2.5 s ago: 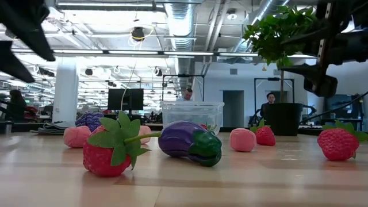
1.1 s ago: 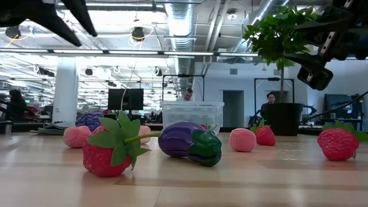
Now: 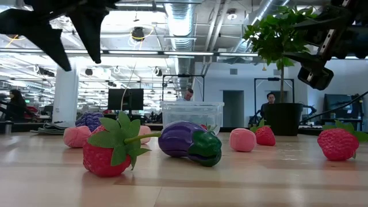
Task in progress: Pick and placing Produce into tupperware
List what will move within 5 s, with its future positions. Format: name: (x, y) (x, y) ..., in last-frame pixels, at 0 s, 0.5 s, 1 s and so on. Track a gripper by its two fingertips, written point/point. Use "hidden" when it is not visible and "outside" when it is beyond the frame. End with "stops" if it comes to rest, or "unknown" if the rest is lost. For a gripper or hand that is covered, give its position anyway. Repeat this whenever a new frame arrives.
purple toy grapes: (90, 122) (90, 122) (90, 122) (90, 122) (90, 122) (90, 122) (90, 122) (90, 122) (91, 122) (95, 119) (113, 109)
robot's left gripper: (72, 71)/(99, 64) (61, 96)/(101, 93) (71, 110)/(111, 110) (83, 113)/(120, 113) (77, 116)/(114, 117) (83, 116)/(119, 117) (77, 128)/(115, 129) (78, 139)/(117, 137) (80, 139)/(114, 137) (83, 138)/(108, 138) (101, 124)/(124, 123)
robot's right gripper: (293, 27)/(283, 55) (294, 32)/(284, 59) (294, 34)/(284, 61) (294, 33)/(284, 61) (294, 33)/(284, 61) (294, 33)/(284, 61) (294, 35)/(285, 62) (294, 38)/(285, 64) stops

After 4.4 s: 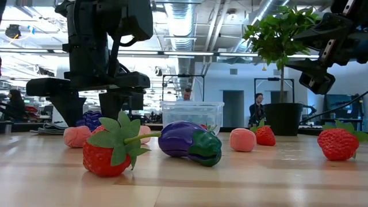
purple toy grapes: (91, 121) (109, 111) (145, 88) (171, 74) (178, 76) (179, 78) (179, 88) (178, 96) (178, 108) (175, 123) (175, 123)
robot's left gripper: (82, 139)/(108, 138) (92, 131)/(116, 130) (149, 93)/(168, 88) (168, 83)/(183, 80) (178, 81)/(191, 78) (179, 84)/(190, 83) (180, 102)/(191, 101) (177, 105)/(187, 105) (178, 105)/(190, 104) (192, 85)/(204, 82) (179, 65)/(187, 64)
robot's right gripper: (294, 38)/(285, 65) (294, 38)/(285, 65) (294, 38)/(285, 65) (294, 38)/(285, 65) (292, 38)/(285, 65) (291, 39)/(284, 66) (292, 38)/(285, 66) (294, 37)/(286, 65) (294, 37)/(287, 65) (294, 38)/(287, 66) (319, 61)/(309, 89)

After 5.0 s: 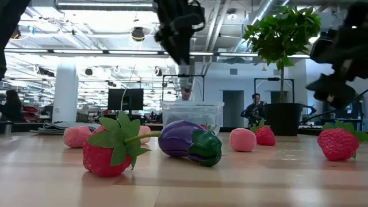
robot's left gripper: (179, 65)/(187, 64) (129, 33)/(137, 33) (79, 43)/(89, 36) (66, 47)/(79, 44) (71, 40)/(81, 40) (66, 41)/(75, 37) stops
robot's right gripper: (319, 61)/(309, 89) (308, 45)/(299, 71) (293, 78)/(291, 94) (287, 108)/(286, 115) (258, 101)/(268, 111) (257, 115)/(278, 119) (261, 119)/(286, 123) (256, 129)/(281, 134) (250, 138)/(276, 143) (246, 138)/(271, 142) (251, 139)/(268, 142)

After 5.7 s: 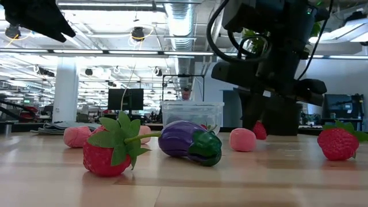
red toy strawberry: (258, 129) (246, 118) (232, 99) (215, 71) (203, 71) (205, 74) (201, 81) (192, 100) (189, 113) hidden hidden
robot's left gripper: (66, 40)/(74, 36) (66, 40)/(73, 36) (66, 40)/(74, 36) (66, 40)/(74, 35) (69, 37)/(77, 32) (71, 36)/(79, 30) stops
robot's right gripper: (245, 134)/(261, 137) (235, 123)/(251, 128) (222, 102)/(237, 108) (208, 70)/(219, 77) (197, 69)/(206, 77) (199, 73)/(208, 79) (197, 79)/(206, 85) (185, 95)/(194, 102) (181, 92)/(192, 101) (188, 72)/(200, 82) (224, 61)/(235, 70)

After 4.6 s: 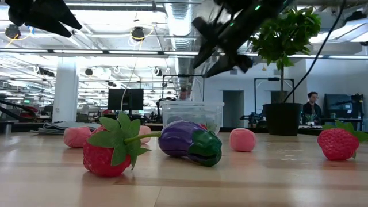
red toy raspberry: (340, 142) (340, 142) (340, 142) (340, 142) (340, 142) (340, 142) (342, 142) (348, 143) (354, 144) stops
robot's right gripper: (194, 67)/(206, 77) (233, 58)/(242, 68) (311, 36)/(306, 57) (357, 40)/(334, 61) (365, 69)/(324, 82) outside/(322, 115) (352, 139)/(312, 134) outside/(324, 141) outside/(333, 143) outside/(333, 144) outside/(326, 146)

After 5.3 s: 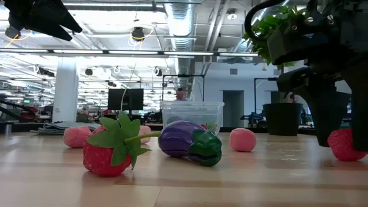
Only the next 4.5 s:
red toy raspberry: (350, 144) (349, 144) (347, 143) (342, 143) (338, 142) stops
robot's right gripper: (365, 151)/(324, 146) (367, 157)/(326, 151) (363, 156)/(332, 151) (350, 153)/(327, 149) (342, 151)/(323, 148) (338, 149)/(319, 147) (331, 147)/(316, 146) stops

